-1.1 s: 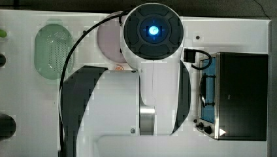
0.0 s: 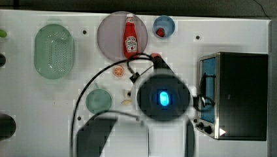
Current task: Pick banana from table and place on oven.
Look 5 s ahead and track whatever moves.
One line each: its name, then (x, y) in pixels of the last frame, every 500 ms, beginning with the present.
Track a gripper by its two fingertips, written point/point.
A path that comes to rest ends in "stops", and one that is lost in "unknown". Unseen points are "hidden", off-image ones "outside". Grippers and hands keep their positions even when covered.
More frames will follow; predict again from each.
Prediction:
peeled toy banana: (132, 96) (132, 96) hidden hidden hidden hidden hidden hidden hidden (243, 101) hidden
gripper: (157, 106)/(141, 84) (148, 105)/(135, 89) (145, 100)/(134, 84) (141, 106)/(131, 92) (137, 100)/(132, 93) (137, 99)/(133, 94) (142, 77)/(137, 69) (177, 74)/(173, 64) (230, 96)/(225, 87) (263, 106)/(255, 97) (254, 107)/(236, 92)

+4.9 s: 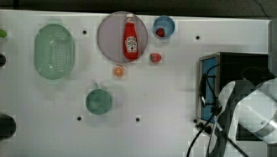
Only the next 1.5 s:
gripper: (254, 110)/(238, 95) (258, 103)/(235, 88) (237, 92)/(211, 68) (148, 89)/(127, 67)

